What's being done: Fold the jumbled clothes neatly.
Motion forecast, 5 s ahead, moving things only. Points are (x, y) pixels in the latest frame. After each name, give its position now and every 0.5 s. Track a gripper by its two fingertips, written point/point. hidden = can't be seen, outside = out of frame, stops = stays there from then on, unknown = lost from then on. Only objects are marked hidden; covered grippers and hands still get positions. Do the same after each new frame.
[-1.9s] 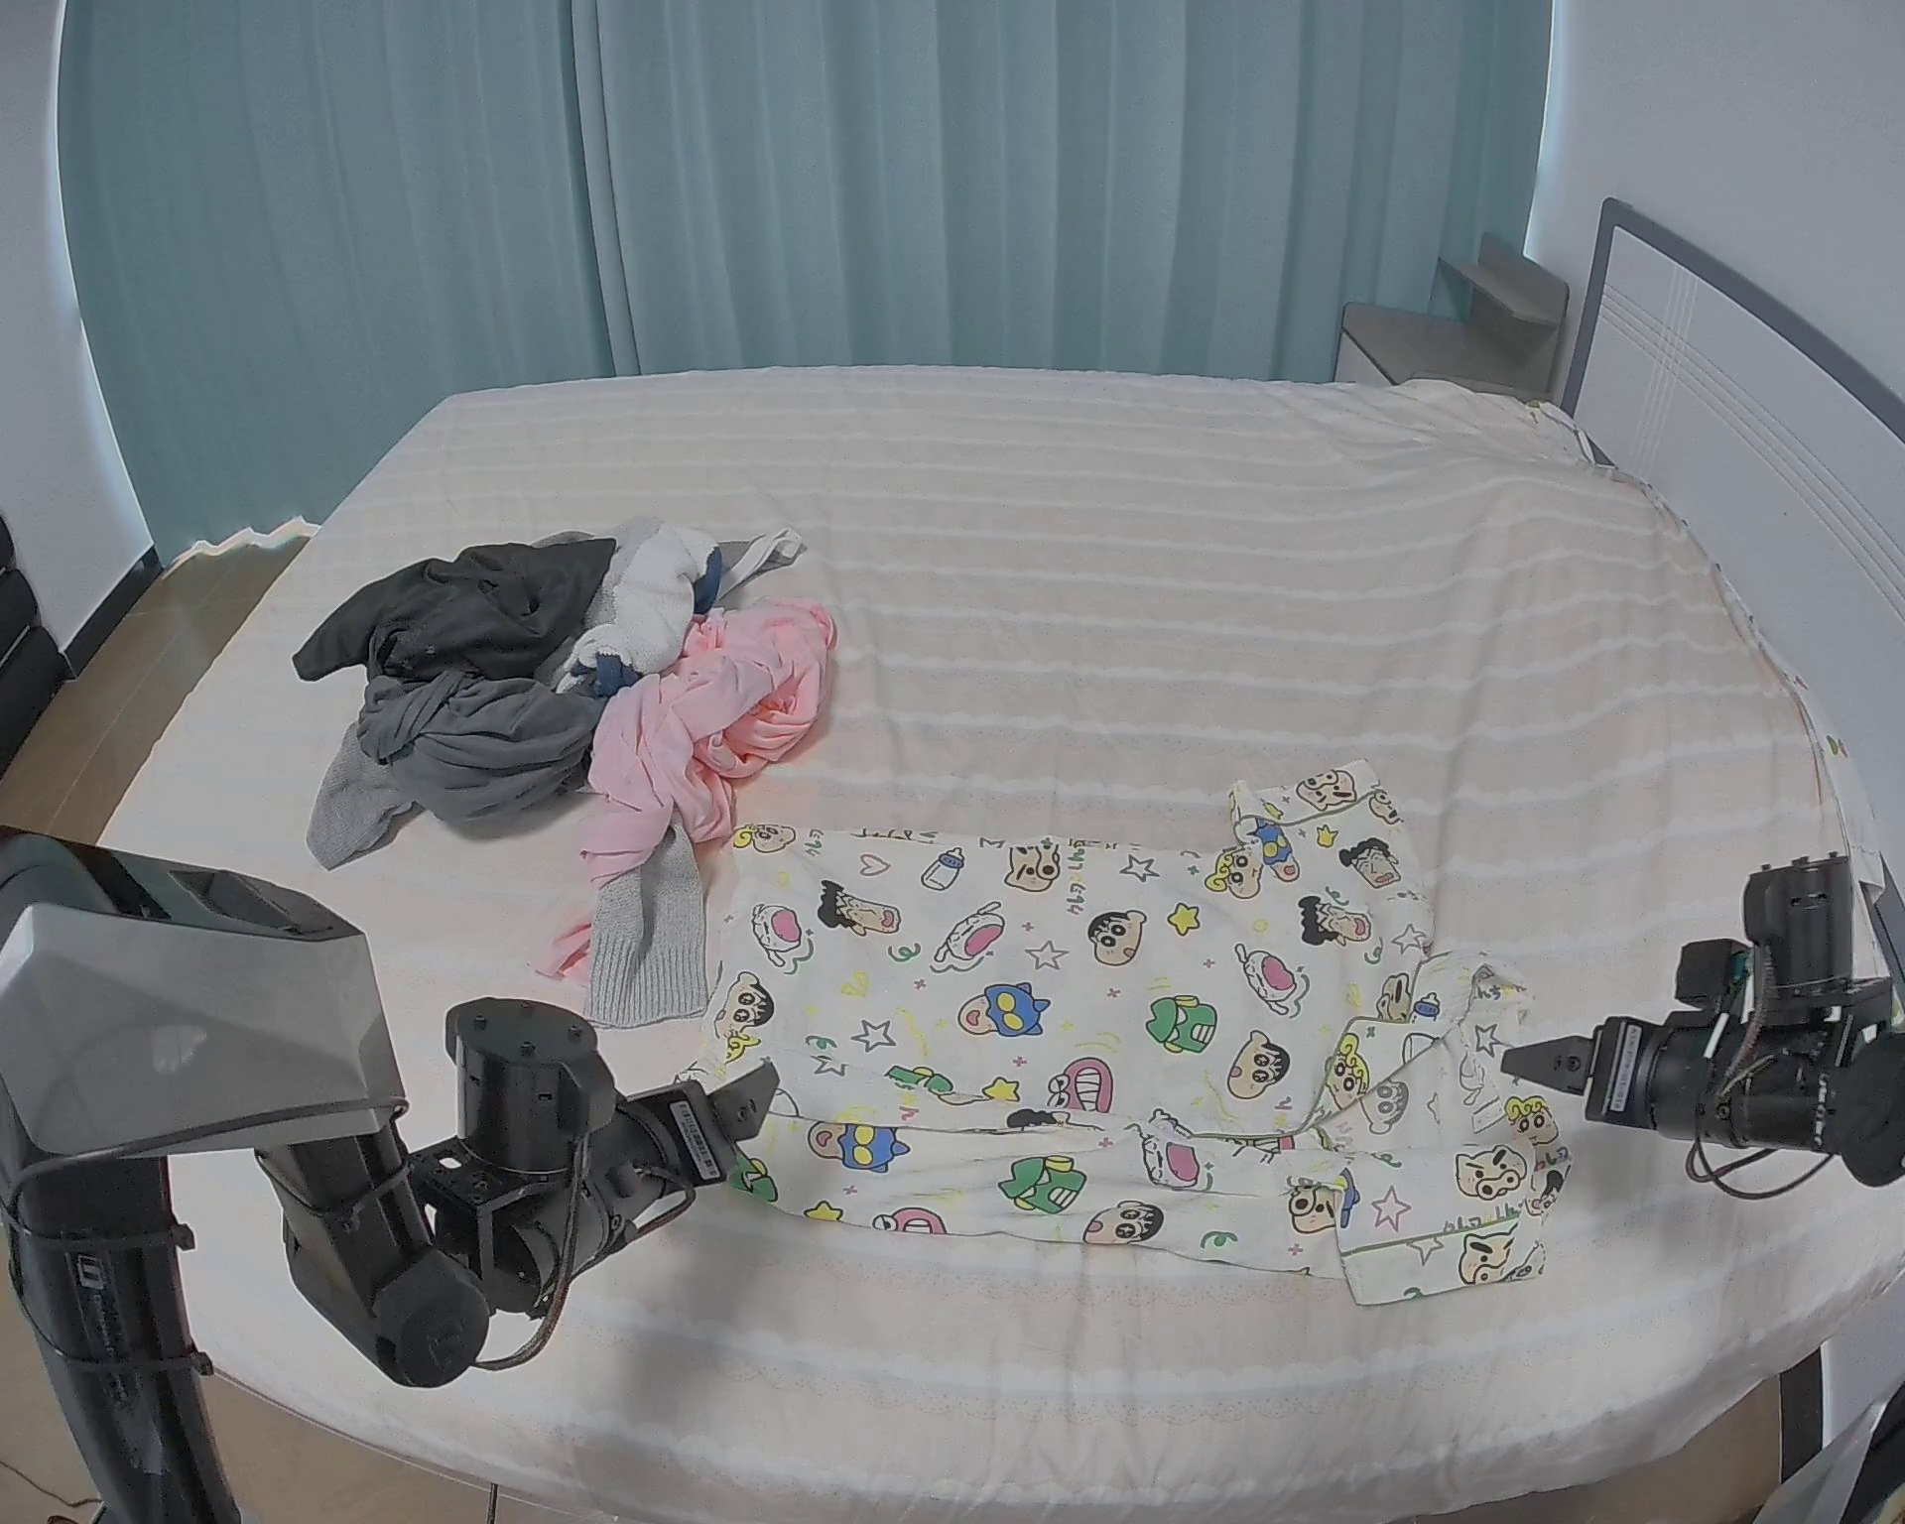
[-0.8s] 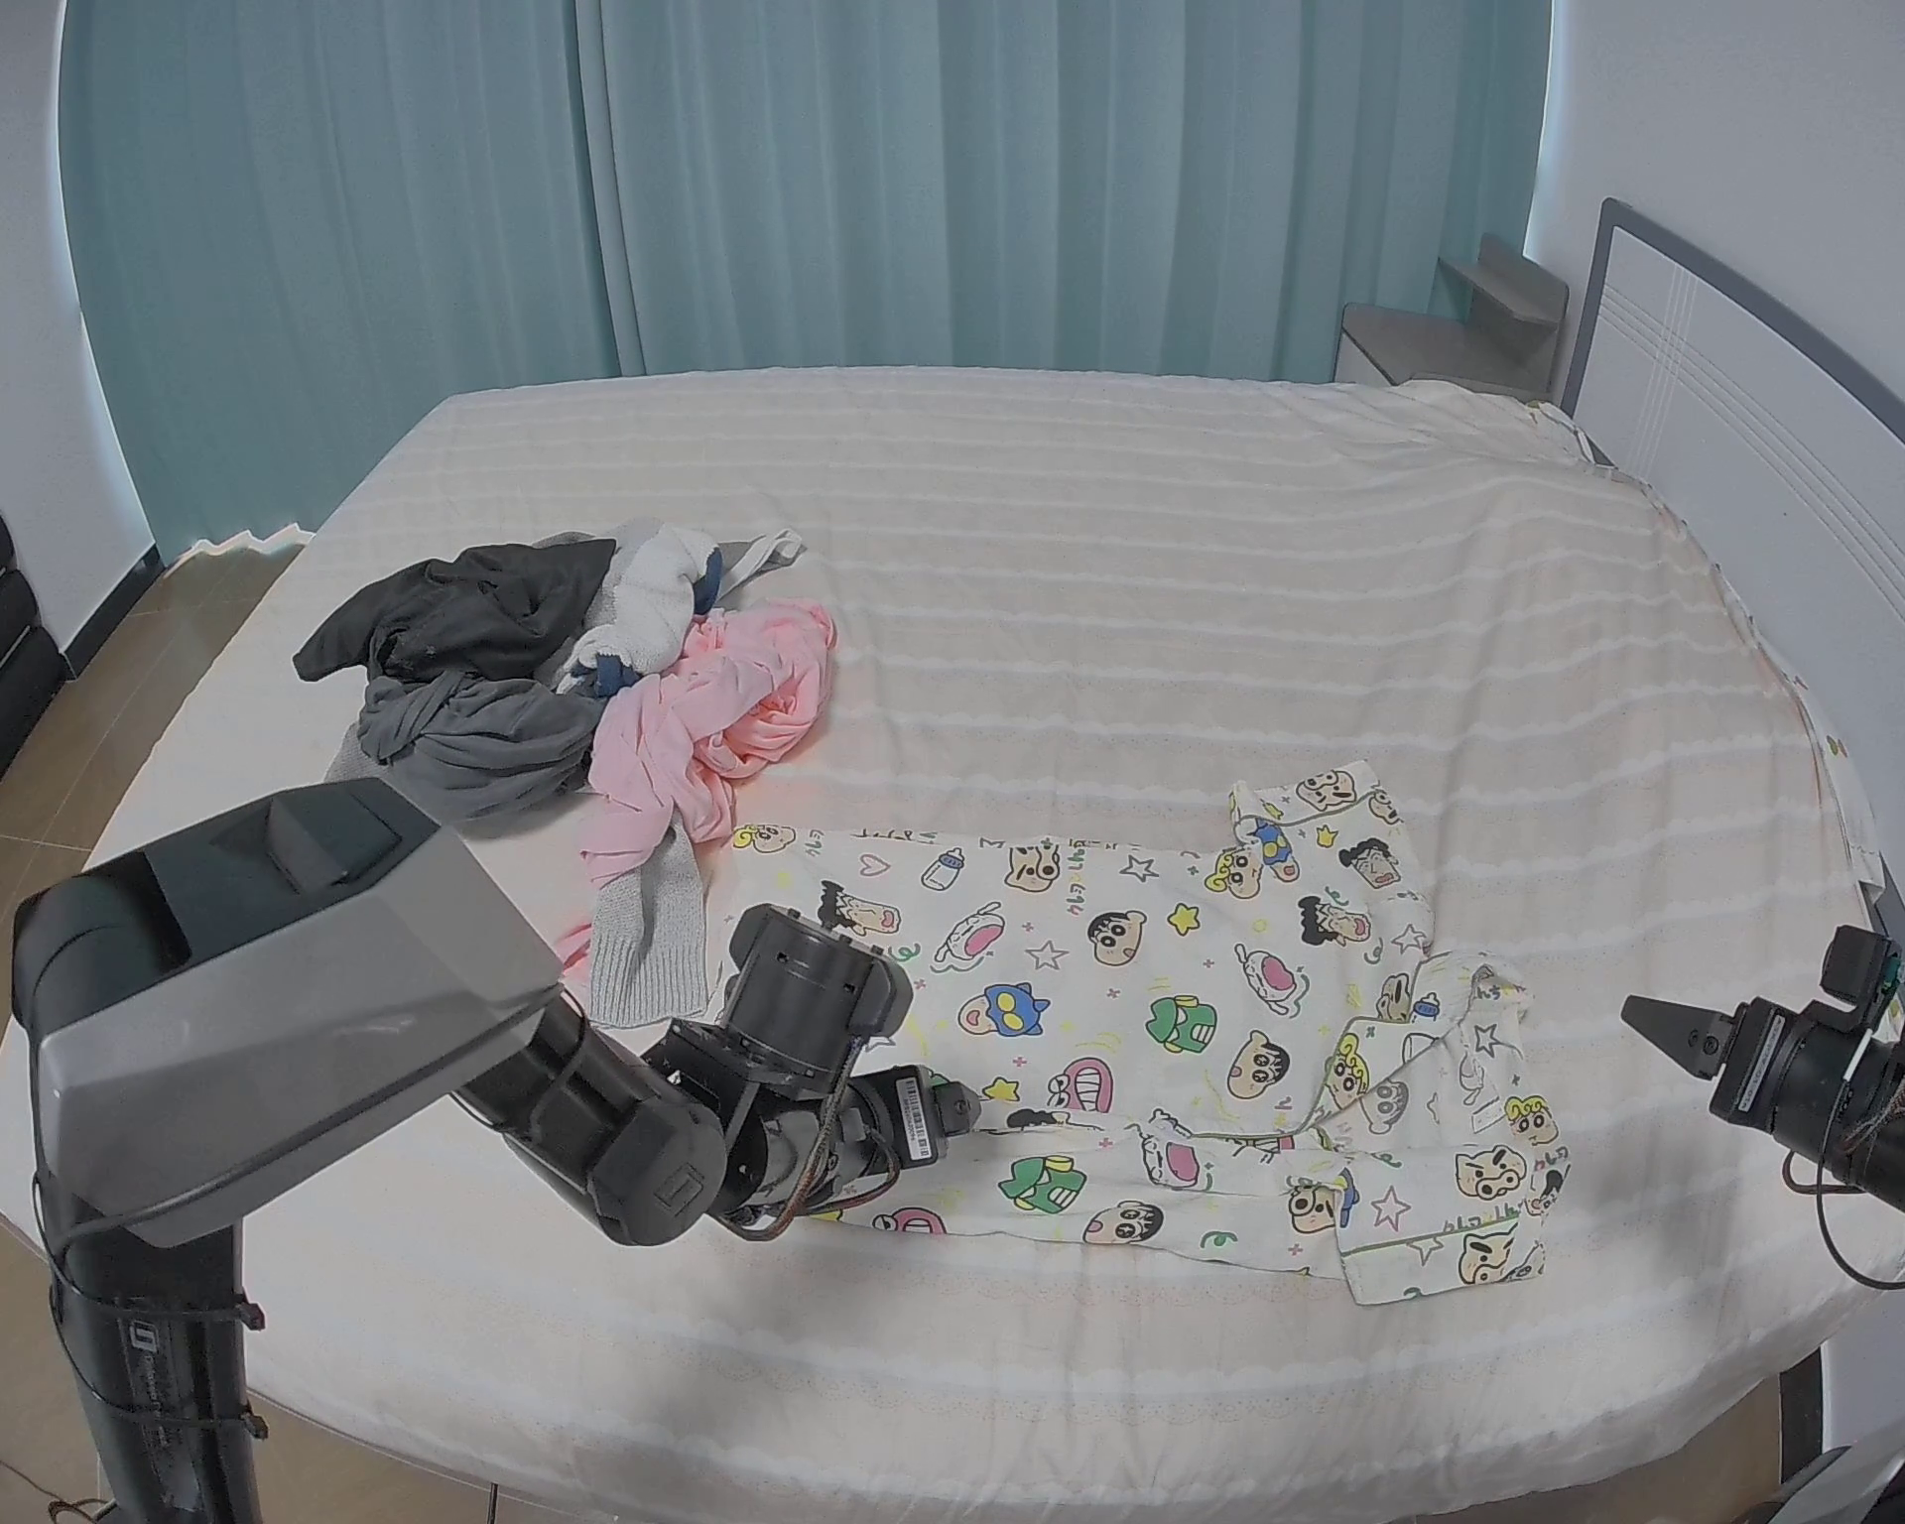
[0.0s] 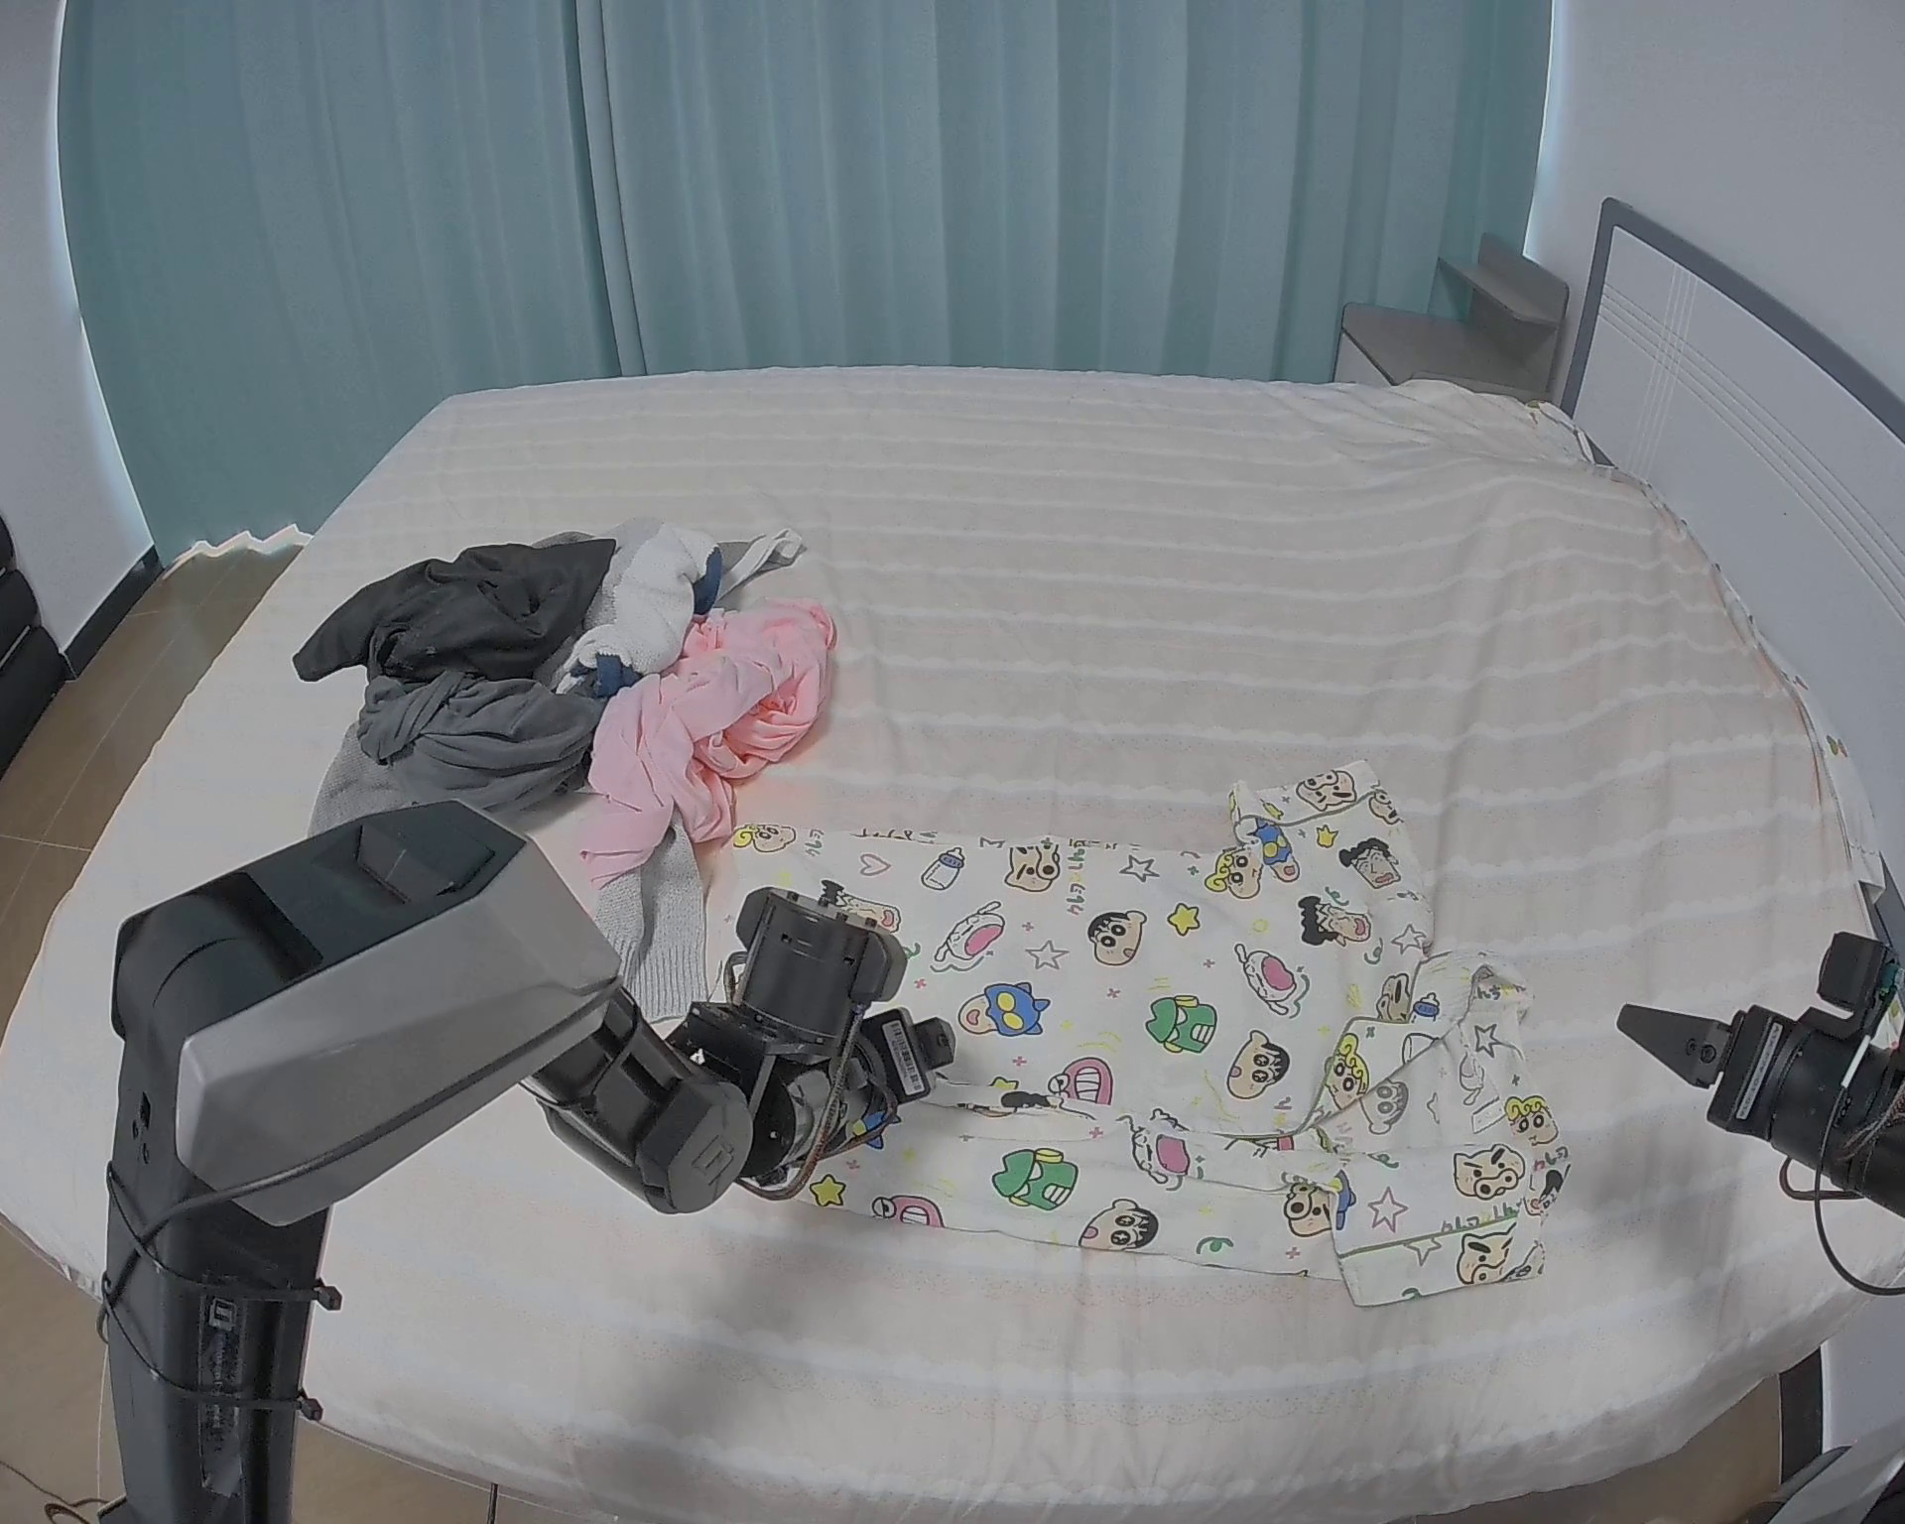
robot's left gripper: (804, 1074)/(937, 1027) (771, 1031)/(899, 979) (714, 990)/(837, 930) (670, 1042)/(801, 1016) (686, 1054)/(812, 1039) (705, 1089)/(801, 1082) (733, 1119)/(740, 1119) (717, 1157)/(723, 1157) (705, 1189)/(711, 1189) (697, 1183)/(703, 1183) (630, 1169)/(753, 1155)

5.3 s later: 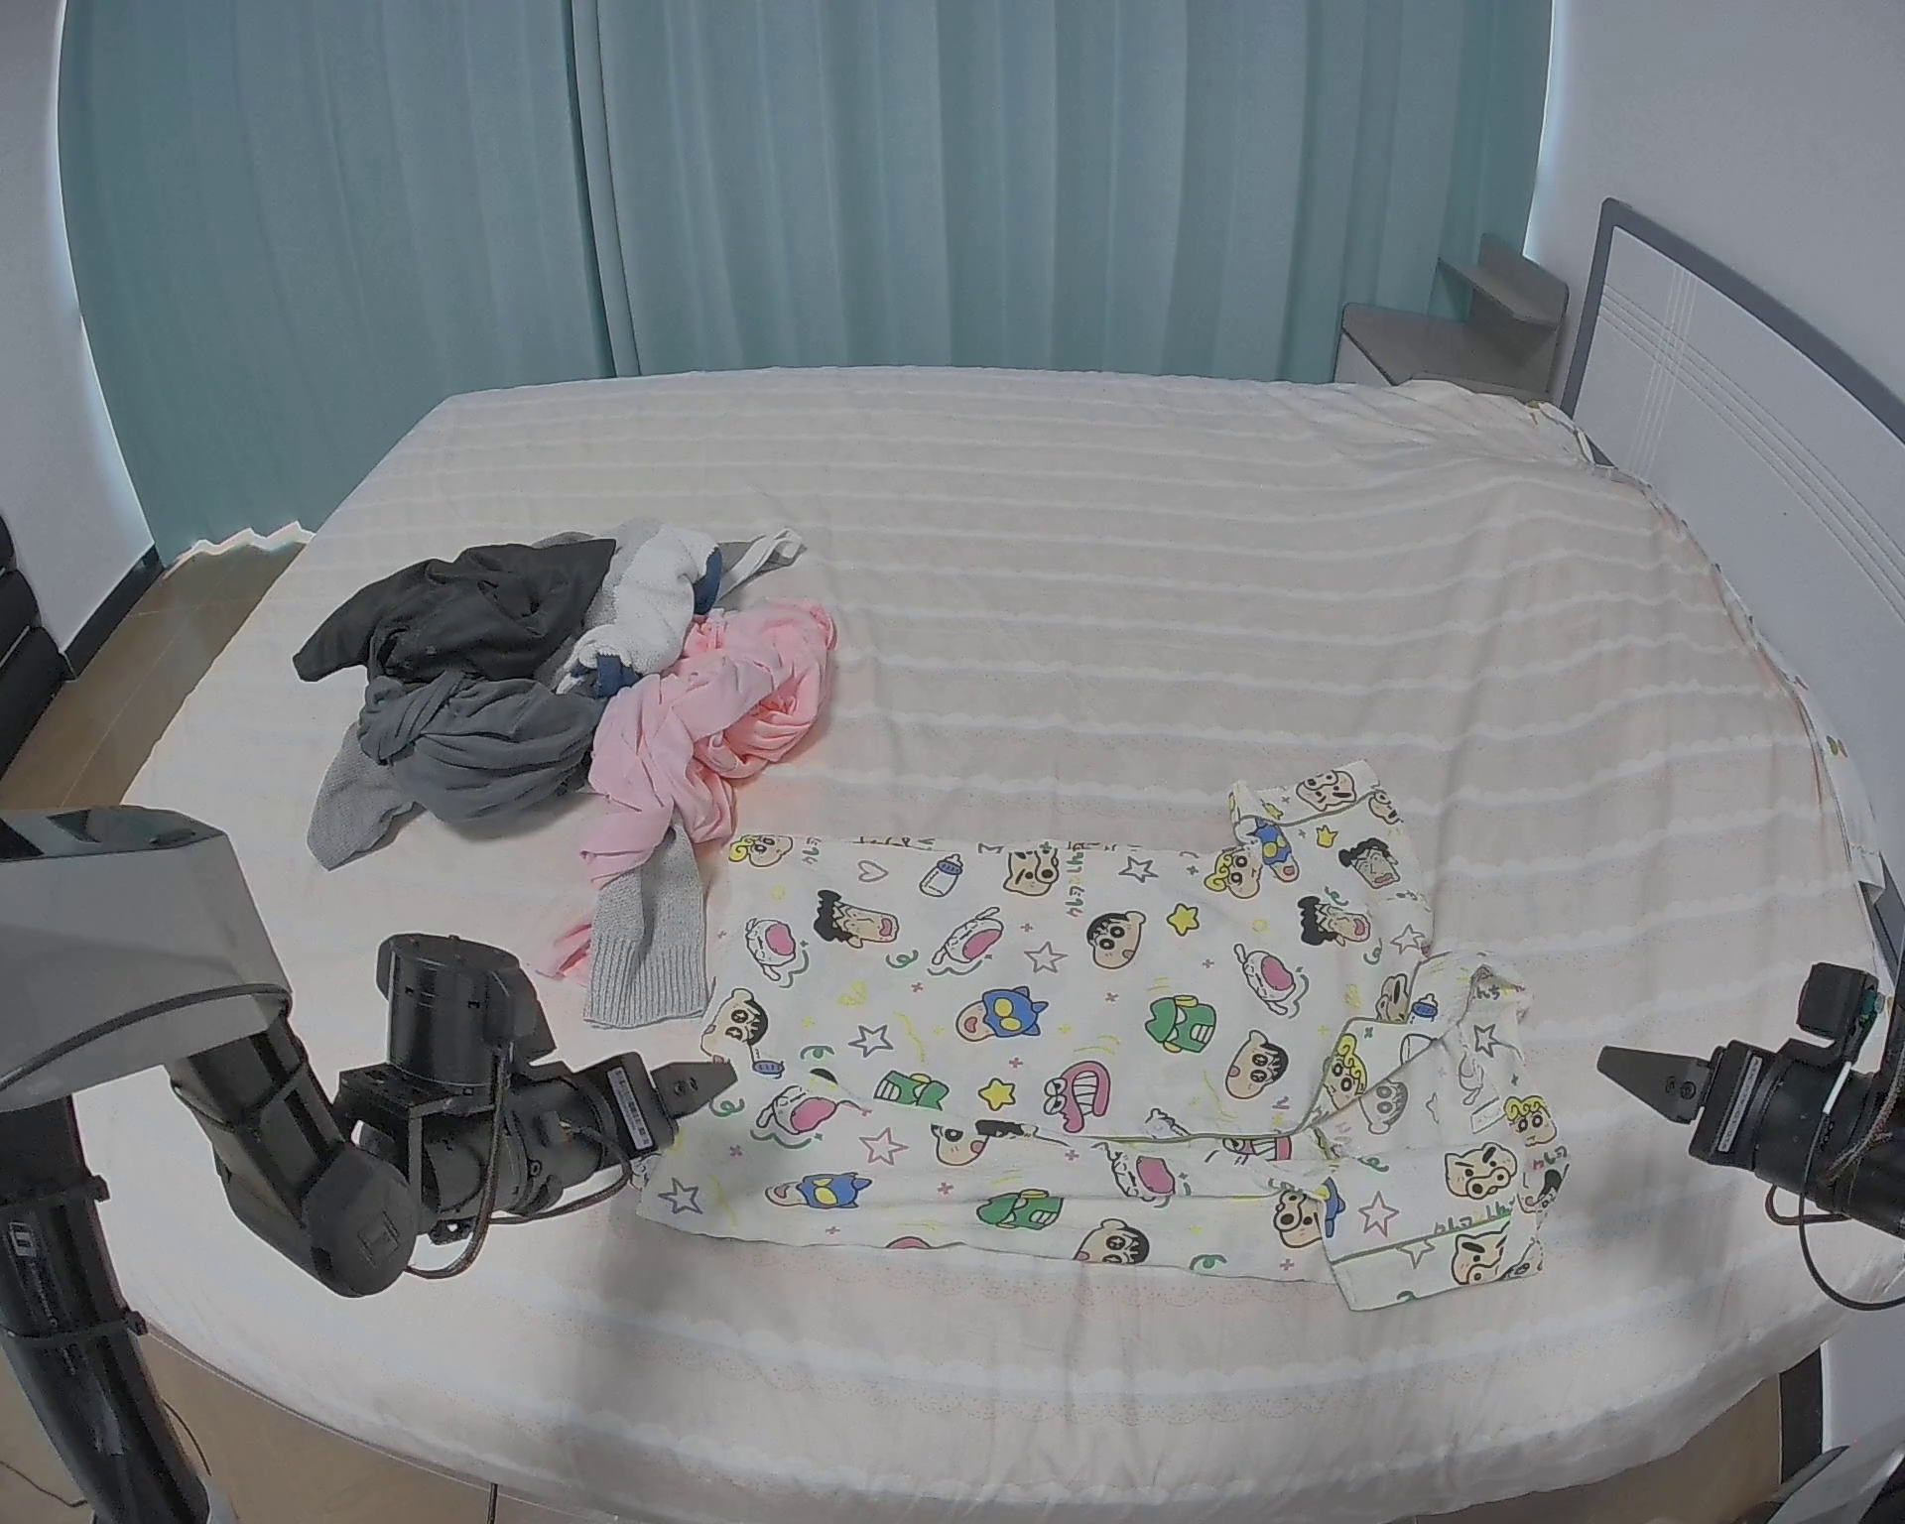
white cartoon-print pajama shirt: (1122, 1057) (1125, 1098) (1128, 1161) stops
robot's left gripper: (607, 1117)/(722, 1070) (597, 1081)/(710, 1028) (600, 1080)/(716, 1030) (643, 979)/(766, 934) (692, 992)/(814, 968) (711, 980)/(829, 956) (785, 977)/(795, 975) (767, 970)/(774, 969) (761, 951)/(768, 949) (754, 944)/(761, 943) (744, 933)/(751, 931)
robot's right gripper: (1609, 1037)/(1698, 1061) (1585, 1023)/(1684, 1027) (1497, 997)/(1597, 987) (1443, 974)/(1534, 965) (1430, 989)/(1519, 981) (1426, 1006)/(1514, 997) (1415, 995)/(1503, 988) (1388, 963)/(1474, 966) (1349, 963)/(1434, 970) (1363, 940)/(1400, 943) (1389, 896)/(1391, 896)

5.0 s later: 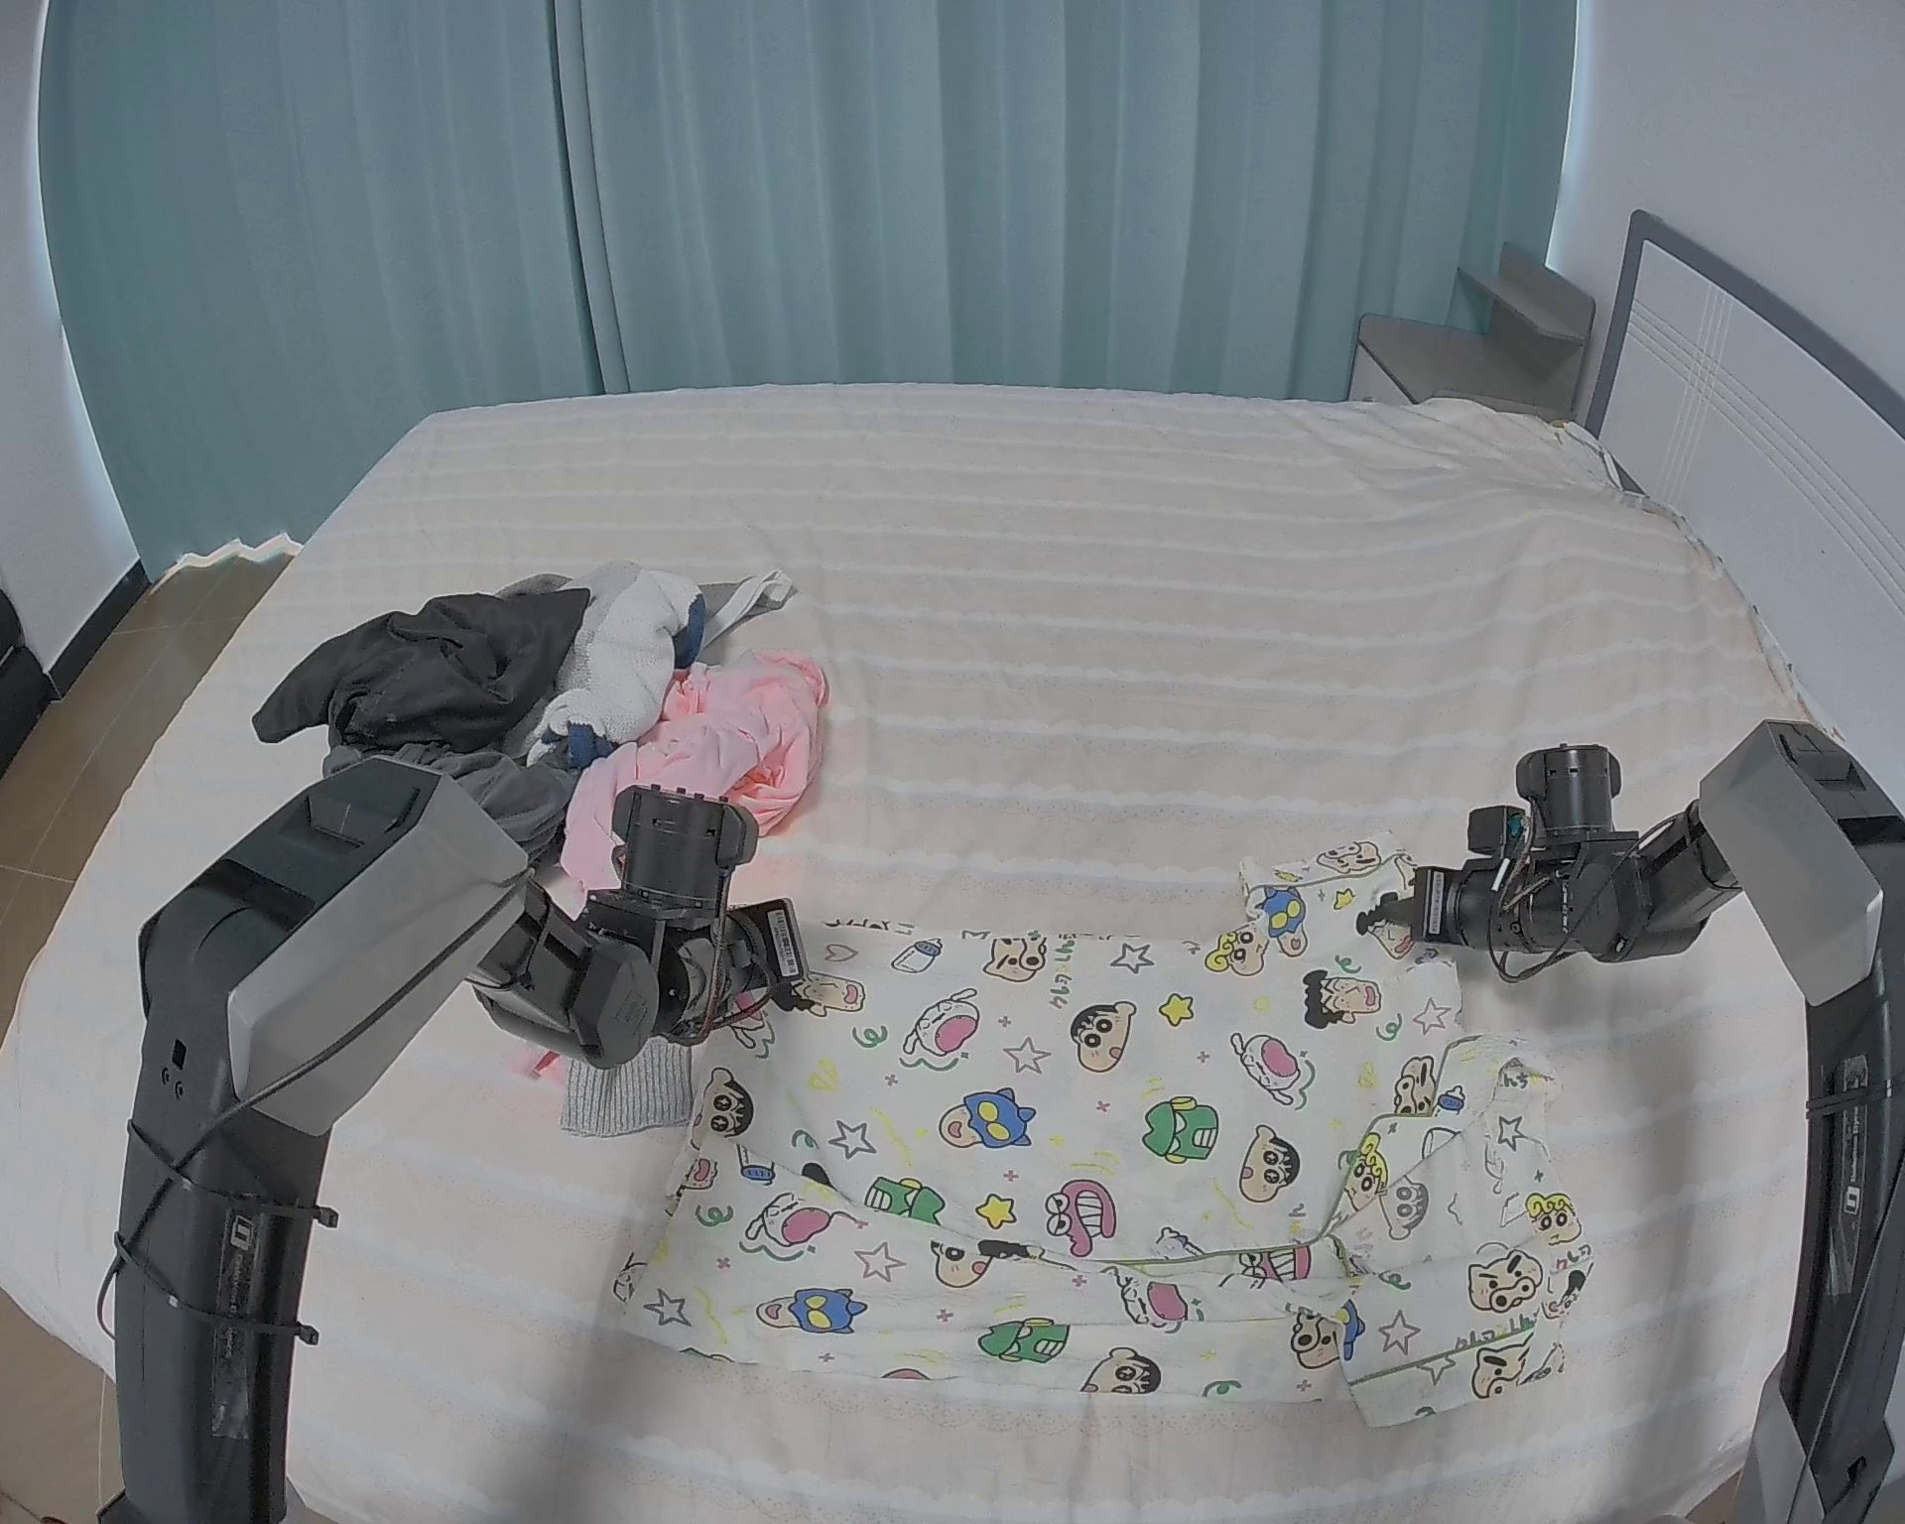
white cartoon-print pajama shirt: (1122, 1152) (1127, 1145) (1128, 1147) (1127, 1160) (1124, 1180) (1120, 1200) (1118, 1216) (1117, 1228) stops
robot's left gripper: (744, 933)/(751, 931) (736, 904)/(744, 902) (732, 899)/(739, 897) (728, 904)/(735, 902) (708, 928)/(716, 926) (695, 965)/(703, 964) (716, 1049)/(724, 1048) (708, 1103)/(716, 1103) (709, 1135)/(717, 1135) (711, 1148)/(719, 1148) (653, 1139)/(777, 1135)
robot's right gripper: (1389, 896)/(1391, 896) (1406, 854)/(1409, 854) (1418, 868)/(1421, 868) (1428, 889)/(1430, 890) (1452, 922)/(1454, 922) (1482, 994)/(1484, 994) (1489, 1106)/(1492, 1105) (1489, 1150)/(1491, 1148) (1487, 1170)/(1489, 1168) (1486, 1200)/(1488, 1199) (1457, 1217)/(1539, 1176)

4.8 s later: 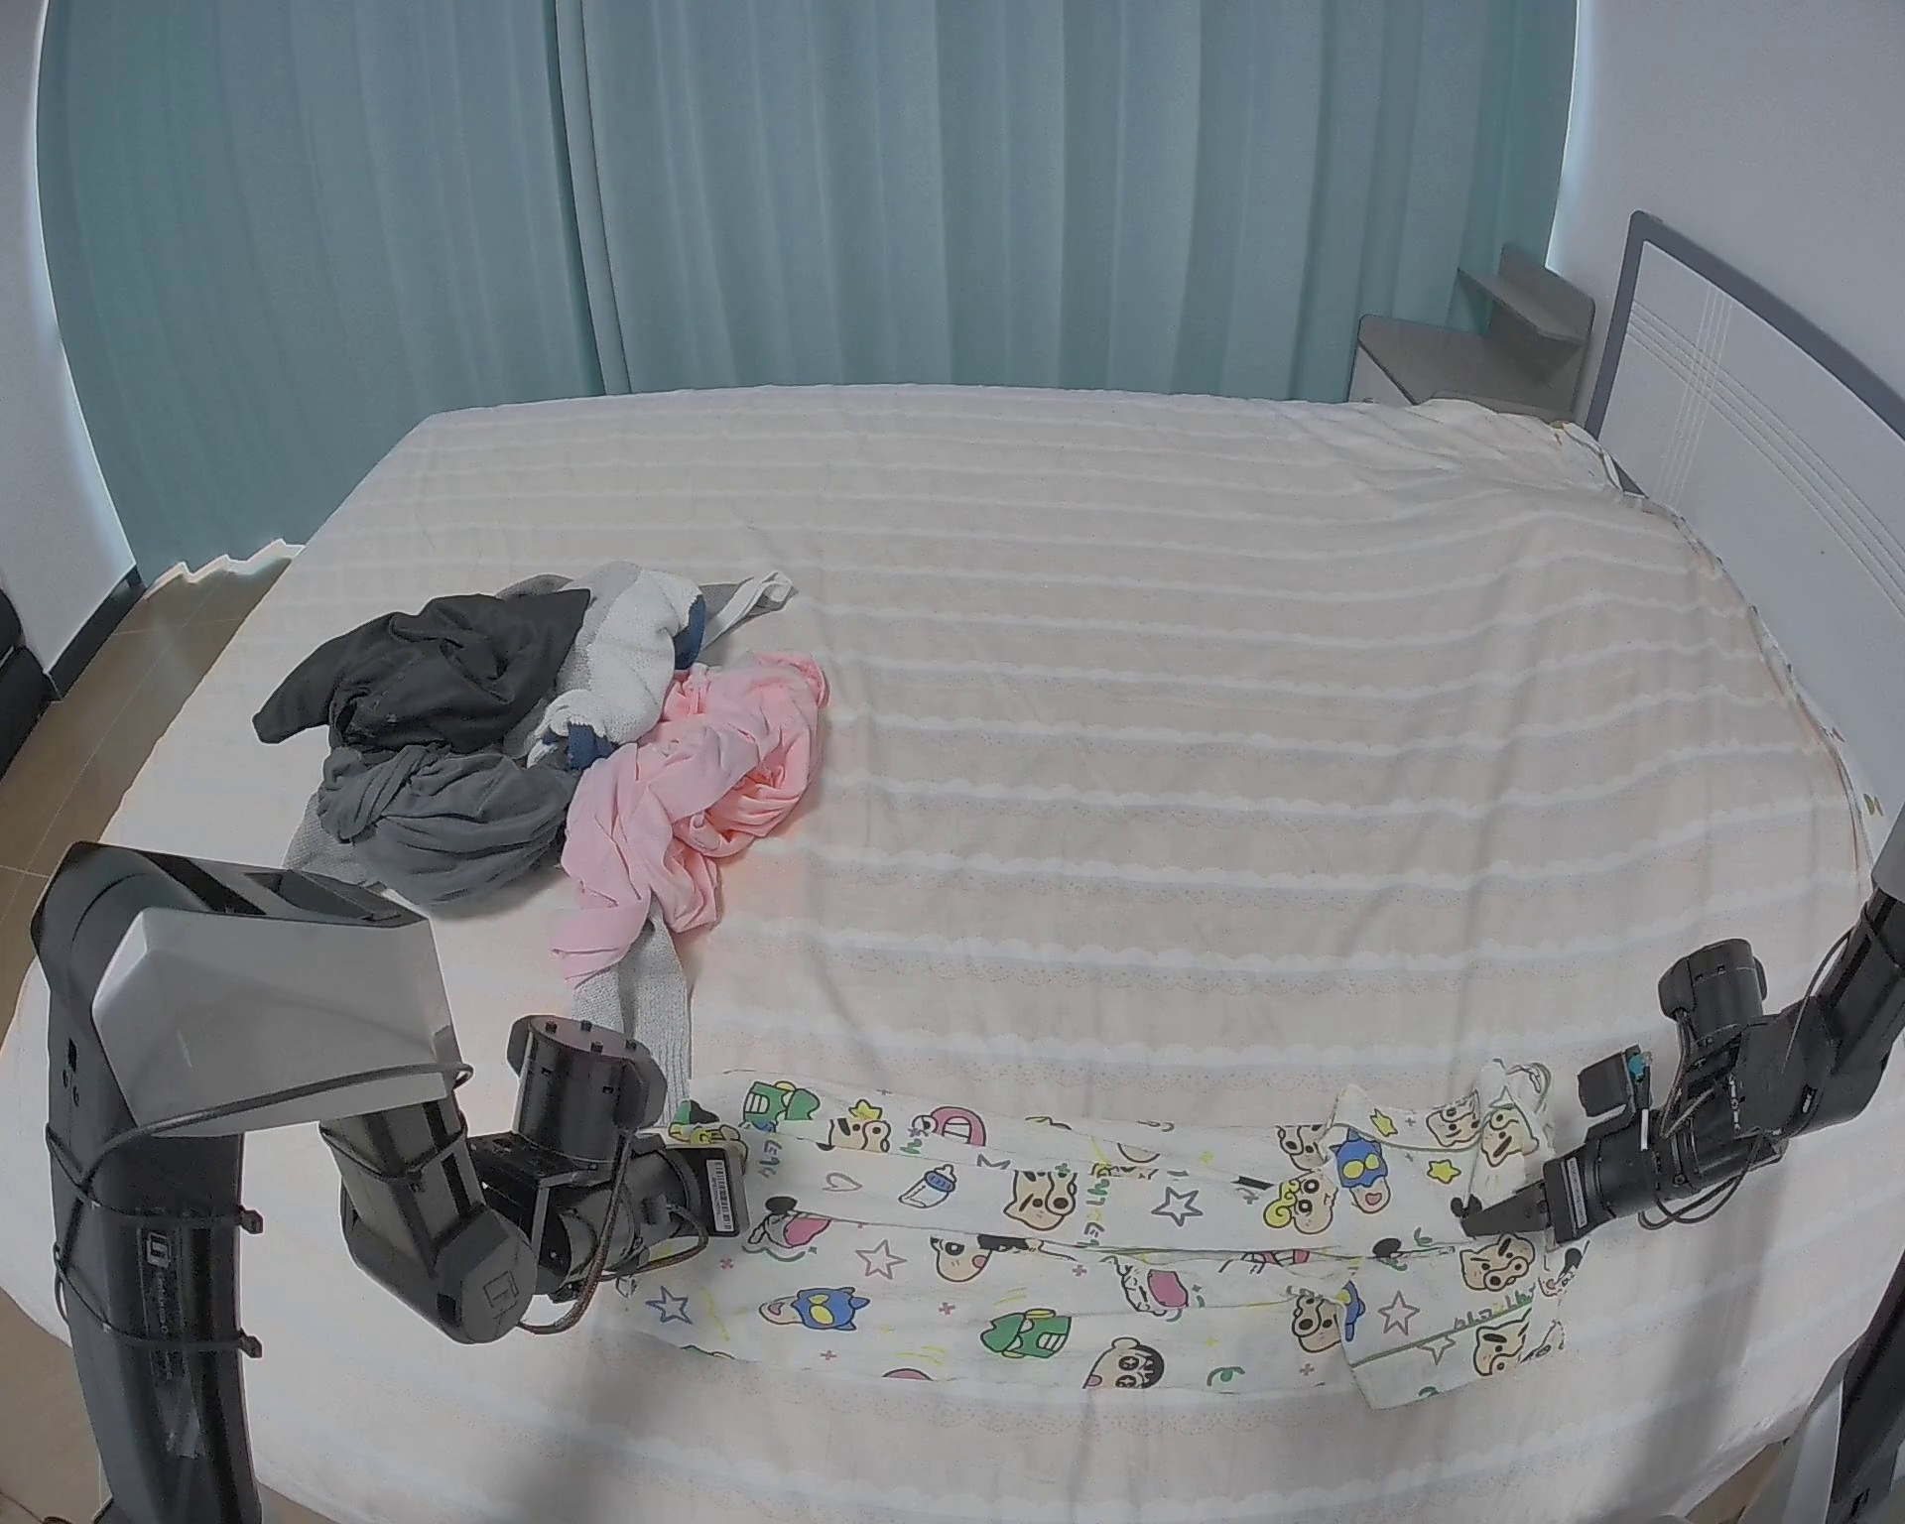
robot's left gripper: (694, 1156)/(732, 1155) (630, 1116)/(762, 1110) (588, 1123)/(702, 1078) (582, 1152)/(677, 1078) (582, 1184)/(679, 1111) (583, 1192)/(681, 1120) (584, 1195)/(682, 1124) (584, 1196)/(682, 1124) (585, 1200)/(684, 1129) stops
robot's right gripper: (1468, 1210)/(1518, 1185) (1471, 1206)/(1556, 1166) (1518, 1158)/(1603, 1119) (1479, 1085)/(1568, 1049) (1475, 1105)/(1517, 1087) (1522, 1136)/(1526, 1134) (1543, 1146)/(1547, 1145) (1504, 1063)/(1600, 1027) (1394, 1035)/(1500, 1002) (1435, 1110)/(1536, 1088) (1456, 1090)/(1556, 1072)

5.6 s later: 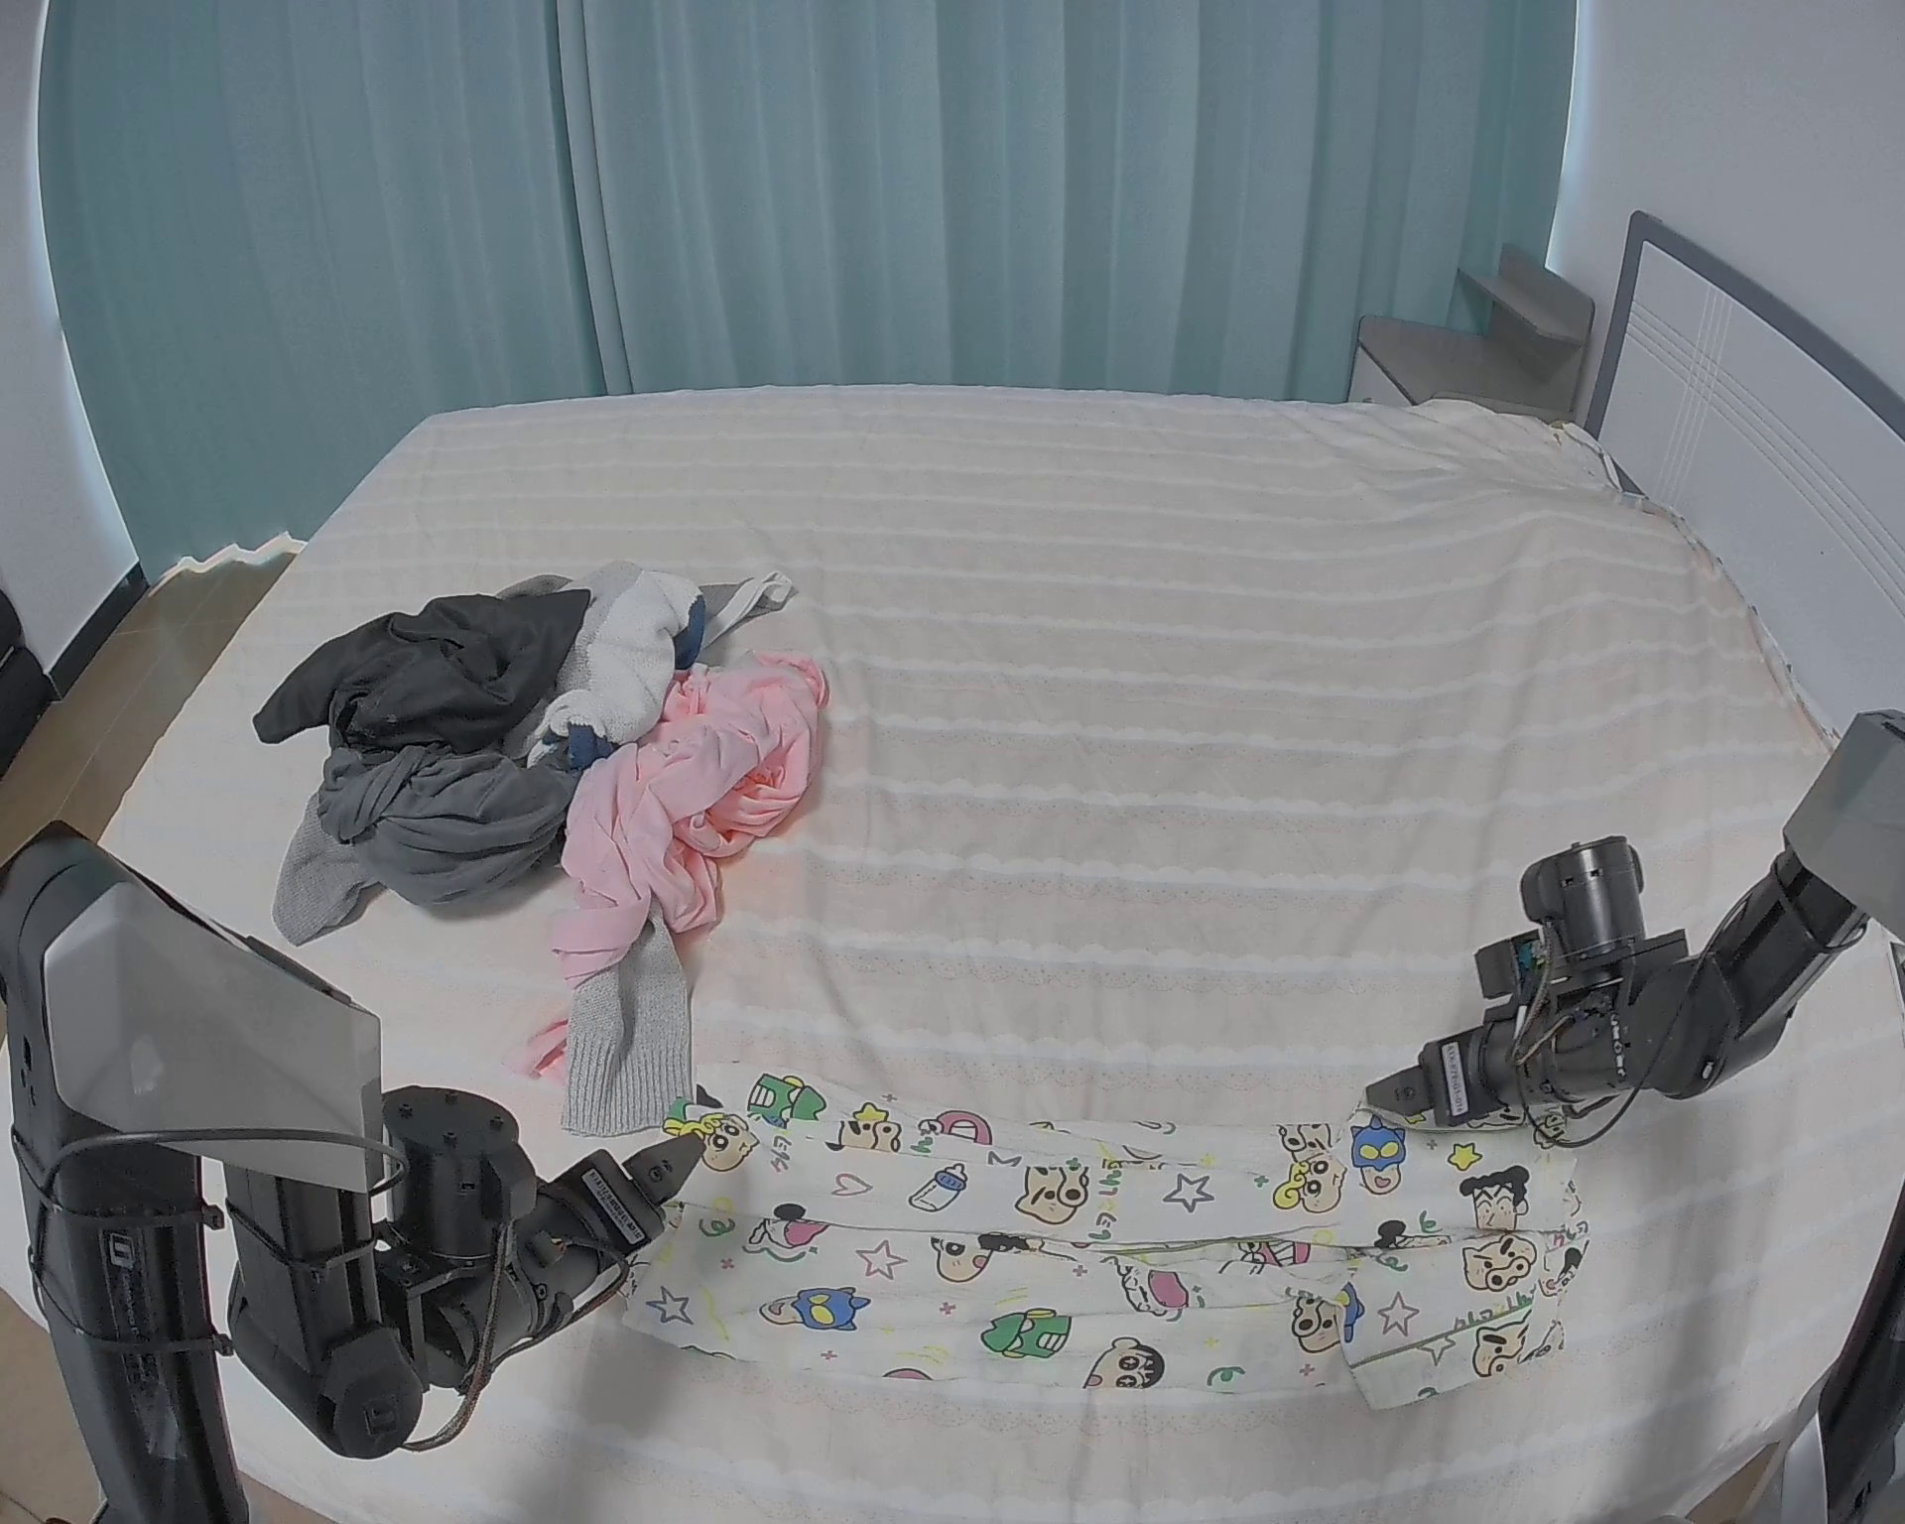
robot's left gripper: (590, 1208)/(690, 1139) (590, 1210)/(690, 1141) (591, 1213)/(692, 1145) (593, 1215)/(694, 1147) (592, 1202)/(703, 1150) (618, 1164)/(750, 1167) (663, 1141)/(794, 1147) (676, 1145)/(804, 1153) (688, 1145)/(814, 1153) (761, 1170)/(769, 1171) (716, 1158)/(724, 1158)
robot's right gripper: (1371, 1073)/(1484, 1035) (1330, 1114)/(1445, 1069) (1369, 1103)/(1375, 1101) (1343, 1113)/(1349, 1110) (1299, 1124)/(1426, 1090) (1471, 1038)/(1596, 1028) (1621, 1059)/(1727, 1052) (1643, 1058)/(1742, 1054) (1642, 1062)/(1741, 1058) stops

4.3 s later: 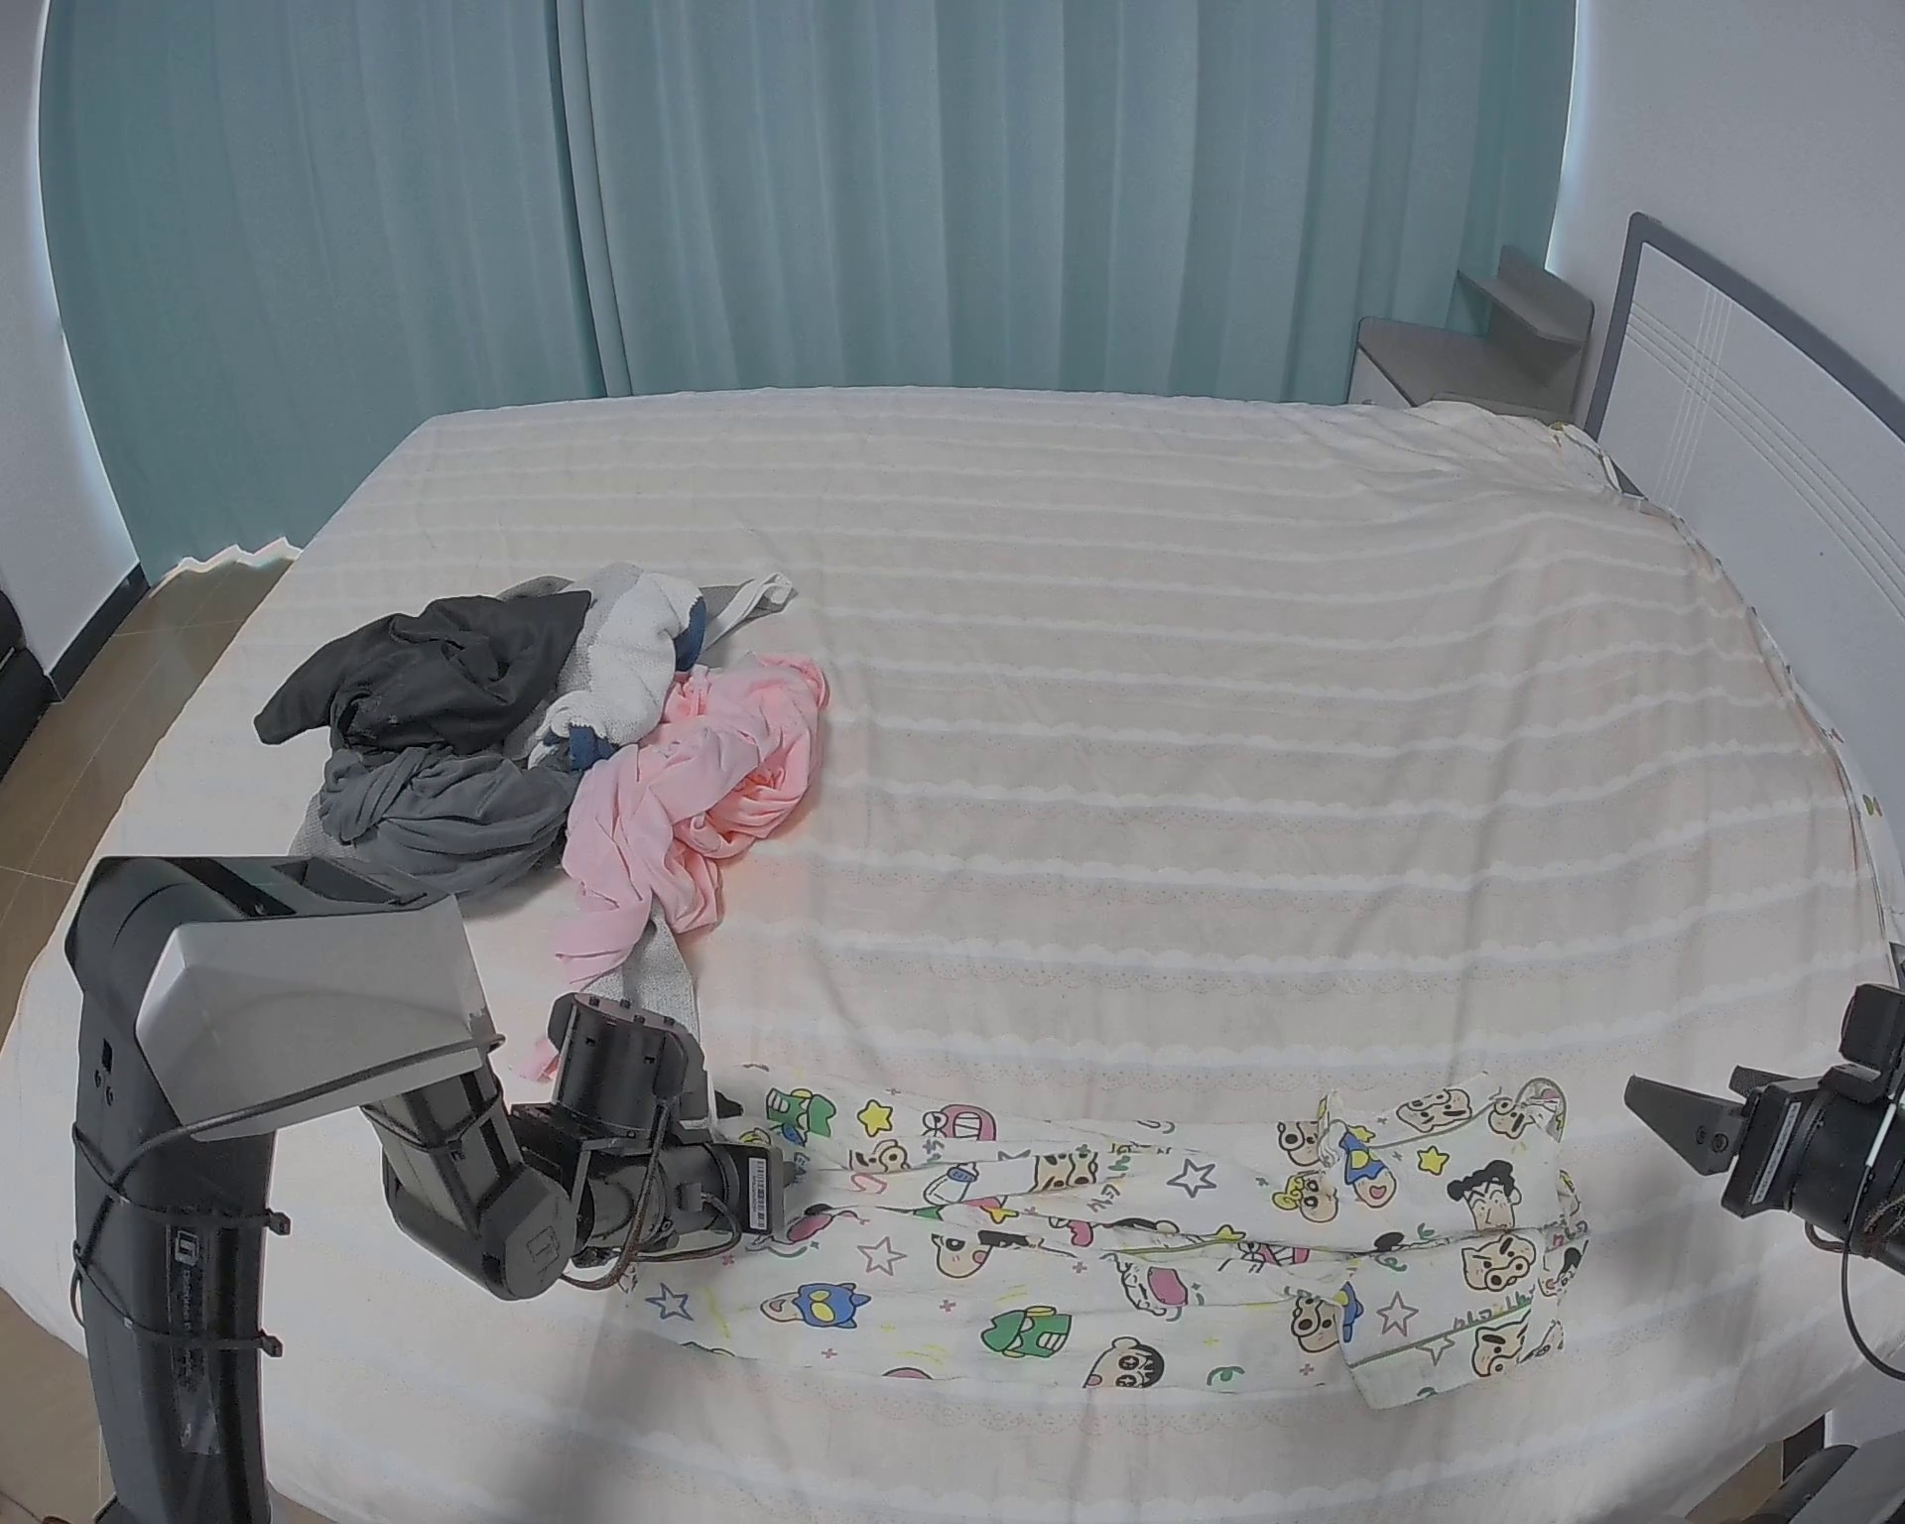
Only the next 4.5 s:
white cartoon-print pajama shirt: (1119, 1241) (1109, 1237) (1057, 1234) (965, 1228) (866, 1211) (836, 1193) (912, 1181) (1027, 1170) (1044, 1174) (1049, 1192)
robot's left gripper: (744, 1161)/(787, 1164) (745, 1168)/(753, 1168) (666, 1147)/(673, 1147) (551, 1124)/(558, 1123) (389, 1079)/(394, 1077) (411, 1026)/(416, 1022) (669, 988)/(678, 986) (1041, 978)/(1052, 978) (1170, 1004)/(1182, 1003) (1104, 978)/(1291, 968)

